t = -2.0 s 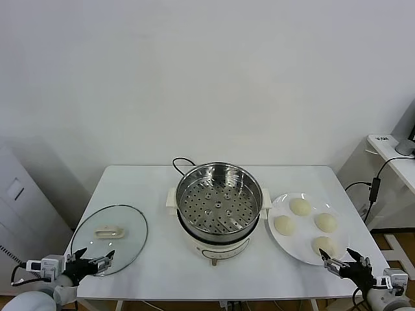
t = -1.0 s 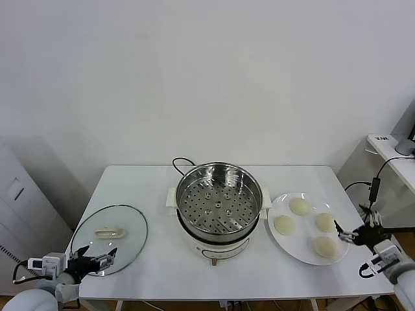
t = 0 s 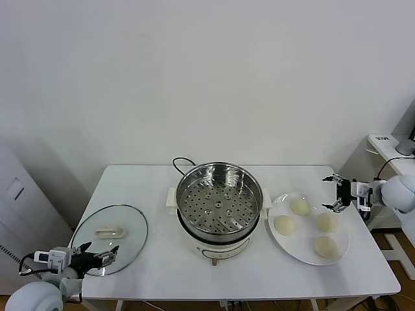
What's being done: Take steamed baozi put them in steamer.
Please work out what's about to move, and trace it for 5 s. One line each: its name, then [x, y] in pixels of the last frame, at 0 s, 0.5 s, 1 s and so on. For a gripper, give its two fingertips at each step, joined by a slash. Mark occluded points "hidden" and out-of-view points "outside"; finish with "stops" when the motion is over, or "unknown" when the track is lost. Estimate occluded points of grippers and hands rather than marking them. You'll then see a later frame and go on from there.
white steamed bun: [300, 207] [300, 207] [300, 207] [300, 206] [295, 195] [276, 169] [244, 156] [222, 168] [217, 181] [217, 185] [217, 185]
robot's right gripper: [320, 183]/[320, 205] [306, 190]/[311, 211] [298, 194]/[305, 214] [298, 200]/[302, 212] [294, 186]/[298, 197] [265, 151]/[273, 162] [226, 151]/[238, 159] [211, 172]/[224, 176] [211, 181]/[223, 185] [208, 180]/[229, 186] [225, 164]/[248, 174]

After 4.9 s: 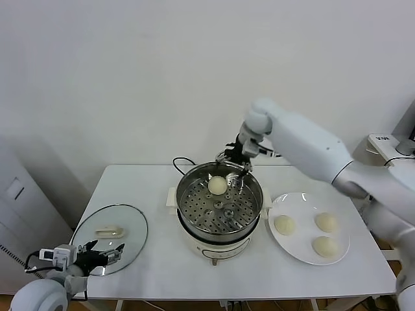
white steamed bun: [284, 225] [284, 225] [284, 225] [284, 225] [285, 224] [285, 224] [282, 220] [260, 202] [238, 184] [215, 182] [205, 195]
robot's right gripper: [220, 166]/[243, 175] [250, 166]/[271, 182] [275, 181]/[288, 201] [281, 201]/[291, 221] [281, 212]/[289, 232] [281, 219]/[287, 232] [288, 208]/[294, 220] [283, 175]/[288, 188] [241, 164]/[243, 177] [213, 180]/[213, 194] [204, 191]/[203, 204]

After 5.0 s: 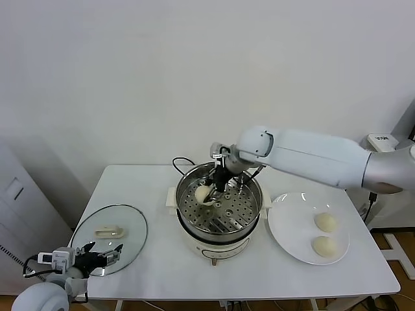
white steamed bun: [325, 246] [325, 246] [325, 246] [325, 246] [325, 246] [325, 246] [325, 246] [324, 245] [315, 225] [290, 208] [256, 204]
robot's right gripper: [204, 191]/[203, 204] [200, 193]/[199, 211] [218, 176]/[218, 198] [275, 178]/[281, 200] [303, 200]/[314, 222] [315, 220]/[329, 243] [318, 233]/[332, 255] [319, 238]/[327, 253] [313, 220]/[321, 234] [274, 168]/[284, 182] [229, 171]/[243, 182]

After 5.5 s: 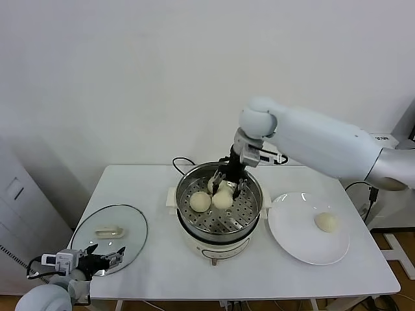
white steamed bun: [222, 199] [218, 217] [219, 223] stops
white steamed bun: [326, 222] [326, 222] [326, 222] [326, 222] [326, 222] [326, 222] [326, 222] [326, 222] [326, 222] [324, 213] [309, 199]
robot's right gripper: [211, 201]/[228, 205] [207, 219]/[224, 221] [205, 223]/[229, 224] [222, 181]/[247, 191] [281, 164]/[299, 182] [315, 184]/[330, 204] [323, 201]/[336, 221] [322, 210]/[334, 231] [324, 216]/[331, 230] [324, 209]/[330, 221] [305, 184]/[310, 197]

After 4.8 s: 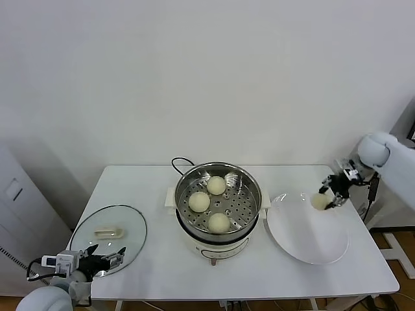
white steamed bun: [320, 201] [294, 196] [268, 191] [243, 186] [241, 193] [240, 200] stops
robot's left gripper: [99, 245]/[125, 247] [99, 244]/[125, 246] [101, 243]/[127, 245] [100, 242]/[126, 244] [101, 243]/[127, 244] [100, 242]/[126, 244] [95, 237]/[121, 237] [92, 226]/[118, 225] [78, 220]/[106, 224] [72, 216]/[95, 230] [95, 220]/[107, 237]
robot's right gripper: [317, 194]/[322, 207] [285, 174]/[289, 187] [255, 171]/[257, 184] [244, 183]/[245, 196] [242, 194]/[242, 208] [242, 185]/[241, 207] [240, 150]/[231, 169] [261, 133]/[245, 145] [299, 155]/[279, 161] [324, 184]/[302, 187] [330, 197]/[308, 199]

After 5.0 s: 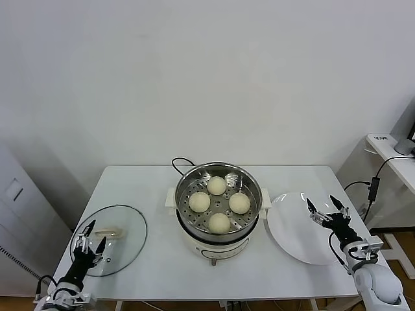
glass lid with cream handle: [109, 240] [109, 240] [109, 240] [104, 235] [98, 214] [106, 199] [122, 189] [151, 190] [175, 188] [192, 189] [206, 190]
robot's left gripper: [95, 220]/[107, 237] [104, 217]/[110, 233] [108, 216]/[112, 227] [109, 217]/[109, 219] [101, 199]/[102, 200] [104, 173]/[105, 175] [123, 167]/[123, 168] [154, 168]/[155, 169] [177, 165]/[178, 167] [198, 167]/[198, 168] [211, 170]/[211, 171]
robot's right gripper: [330, 197]/[308, 199] [329, 203]/[307, 204] [328, 205]/[306, 207] [327, 206]/[305, 208] [328, 204]/[306, 206] [329, 202]/[307, 204] [329, 200]/[307, 202] [328, 201]/[306, 204] [326, 203]/[305, 205] [326, 204]/[304, 206] [324, 206]/[303, 208]

